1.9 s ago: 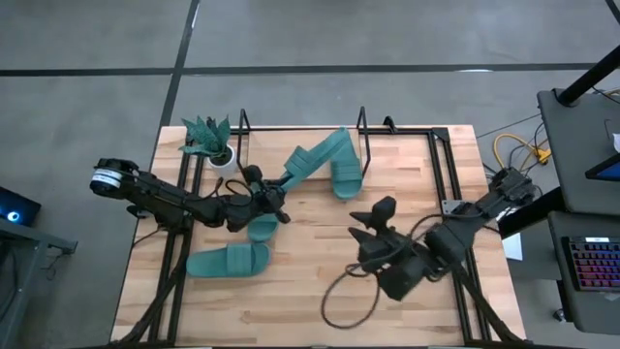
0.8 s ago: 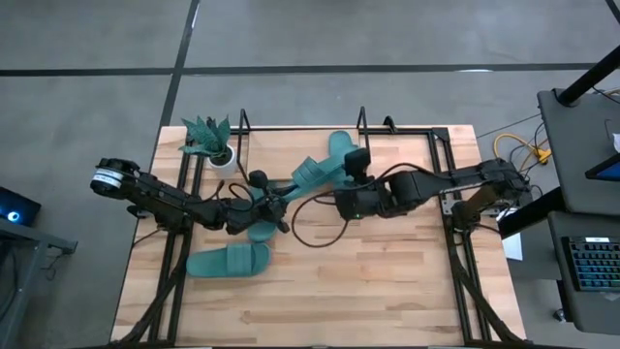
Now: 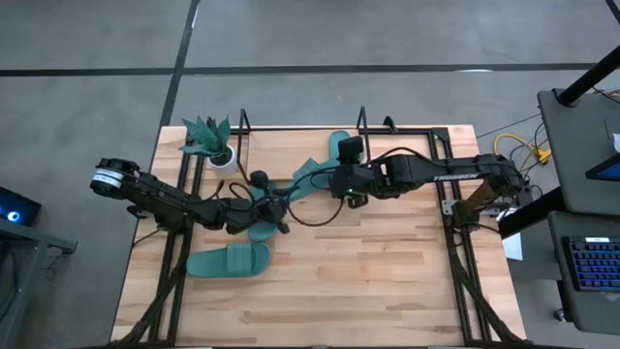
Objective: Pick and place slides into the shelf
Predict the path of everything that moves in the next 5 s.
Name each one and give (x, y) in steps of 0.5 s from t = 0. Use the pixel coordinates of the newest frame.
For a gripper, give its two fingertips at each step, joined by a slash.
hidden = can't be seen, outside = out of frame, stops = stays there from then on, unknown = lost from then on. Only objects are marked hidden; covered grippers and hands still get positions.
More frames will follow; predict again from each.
teal slide sandal: (320, 175) (321, 175) (326, 173) (325, 180) (321, 198) (323, 211) (325, 216) (325, 215) (325, 211) (322, 198) (310, 177)
robot's left gripper: (299, 189)/(299, 190) (301, 190)/(301, 192) (295, 185)/(301, 198) (290, 209)/(293, 225) (278, 223)/(280, 241) (283, 217)/(287, 233) (302, 210)/(304, 225) (307, 203)/(307, 219) (311, 204)/(311, 208) (303, 188)/(303, 189) (297, 177)/(297, 177)
robot's right gripper: (339, 173)/(338, 159) (341, 170)/(340, 167) (345, 170)/(344, 167) (344, 173)/(344, 170) (336, 195)/(336, 192) (337, 205)/(337, 203) (337, 205)/(337, 203) (337, 205)/(337, 202) (337, 204)/(337, 201) (356, 174)/(361, 166) (370, 167)/(376, 159)

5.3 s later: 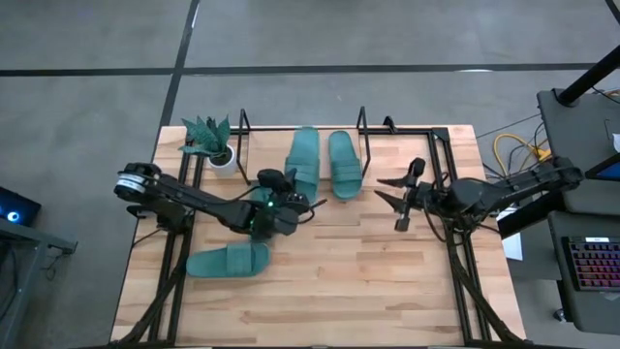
teal slide sandal: (302, 166) (309, 166) (313, 168) (316, 168) (318, 169) stops
robot's left gripper: (295, 168)/(295, 168) (304, 170)/(304, 170) (308, 171)/(308, 171) (310, 173)/(310, 173) (313, 172)/(313, 172) (317, 174)/(319, 176) (316, 171)/(319, 178) (314, 169)/(317, 178) (321, 171)/(323, 180) (324, 175)/(326, 184) (326, 179)/(328, 188)

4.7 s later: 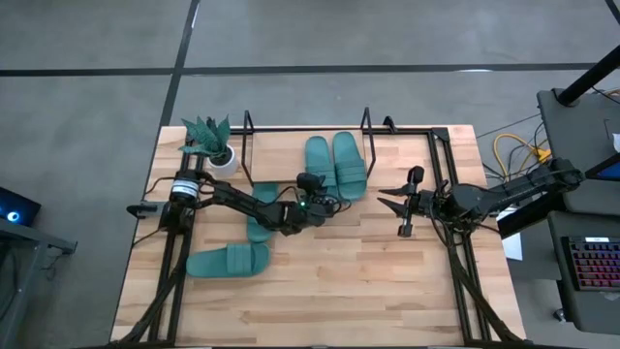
teal slide sandal: (263, 207) (263, 207) (263, 207) (263, 207) (263, 207) (263, 207) (263, 207) (263, 207) (262, 208) (261, 212) (262, 223)
robot's left gripper: (325, 176)/(327, 186) (326, 181)/(328, 190) (312, 199)/(315, 211) (286, 225)/(288, 238) (265, 220)/(267, 233) (263, 217)/(264, 228) (261, 212)/(263, 223) (263, 208)/(265, 218) (262, 217)/(262, 218) (257, 215)/(257, 215) (257, 215)/(257, 215)
robot's right gripper: (377, 197)/(378, 192) (377, 197)/(378, 191) (377, 197)/(378, 192) (377, 198)/(378, 192) (377, 198)/(378, 193) (377, 198)/(378, 193) (377, 198)/(378, 193) (377, 198)/(378, 193) (377, 198)/(378, 193) (377, 198)/(378, 193) (378, 220)/(377, 214)

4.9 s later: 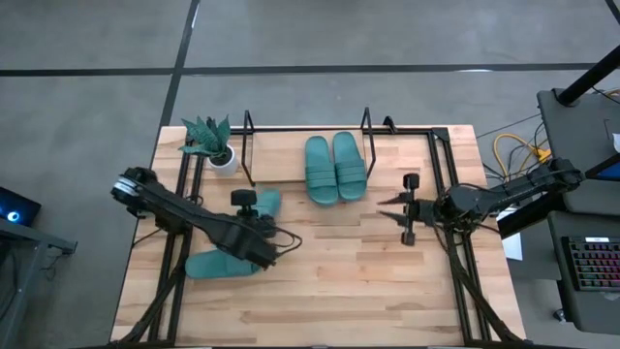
teal slide sandal: (259, 223) (275, 223) (298, 230) (303, 232) (307, 234) (309, 237) (310, 237) (311, 216) (316, 196) stops
robot's left gripper: (256, 215)/(256, 215) (263, 216)/(263, 216) (280, 226)/(280, 226) (285, 229)/(285, 229) (286, 230)/(286, 230) (289, 234)/(289, 234) (290, 234)/(290, 234) (290, 218)/(290, 229) (282, 199)/(286, 213) (288, 194)/(291, 205) (290, 188)/(293, 200)
robot's right gripper: (376, 210)/(376, 204) (381, 233)/(379, 226) (377, 251)/(374, 243) (347, 243)/(344, 228) (333, 230)/(332, 216) (331, 230)/(330, 216) (331, 226)/(331, 222) (333, 214)/(333, 211) (347, 195)/(348, 193) stops

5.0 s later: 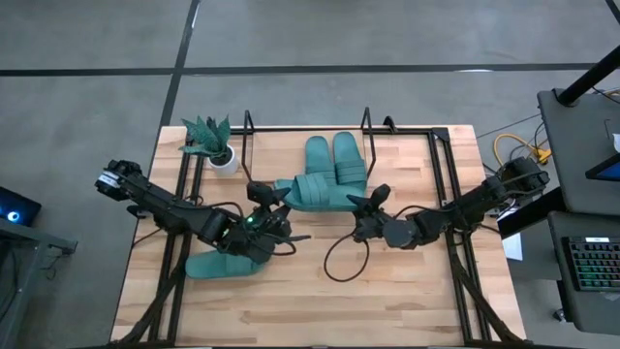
teal slide sandal: (319, 194) (320, 198) (321, 203) (322, 211) (324, 230) (330, 239) (334, 240) (335, 240) (337, 233) (343, 210) (345, 190)
robot's left gripper: (290, 188)/(293, 200) (294, 200)/(295, 201) (287, 196)/(288, 198) (294, 217)/(293, 219) (291, 226)/(291, 227) (297, 234)/(297, 236) (302, 235)/(302, 236) (303, 235)/(302, 237) (303, 227)/(303, 234) (287, 192)/(293, 208) (306, 210)/(308, 226)
robot's right gripper: (346, 200)/(347, 197) (346, 200)/(347, 196) (346, 210)/(351, 200) (370, 247)/(373, 238) (380, 256)/(382, 247) (378, 259)/(380, 246) (372, 252)/(374, 239) (365, 253)/(365, 241) (364, 246)/(364, 242) (367, 225)/(368, 222) (363, 210)/(364, 207)

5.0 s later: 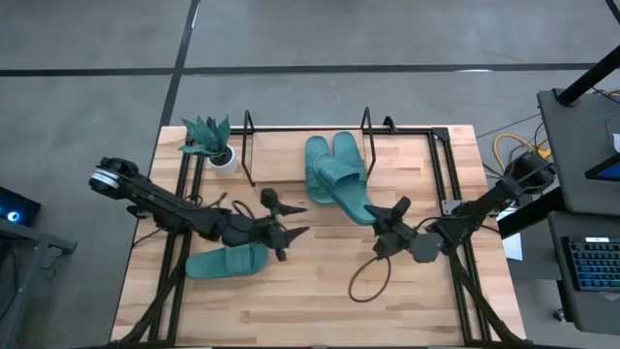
teal slide sandal: (345, 190) (333, 197) (329, 199) (325, 198) (321, 204) (320, 220) (318, 236) (317, 238) (317, 238) (319, 237) (322, 233)
robot's left gripper: (306, 210)/(308, 226) (328, 207)/(330, 220) (331, 205)/(331, 218) (333, 215)/(333, 218) (328, 208)/(328, 211) (317, 244)/(315, 246) (316, 261)/(315, 263) (317, 253)/(316, 256) stops
robot's right gripper: (363, 210)/(364, 207) (352, 215)/(353, 213) (348, 218)/(349, 216) (346, 221)/(347, 218) (357, 215)/(362, 206) (370, 238)/(371, 229) (364, 243)/(364, 232) (341, 240)/(342, 226) (331, 230)/(332, 218) (329, 226)/(329, 214) (329, 225)/(329, 224)

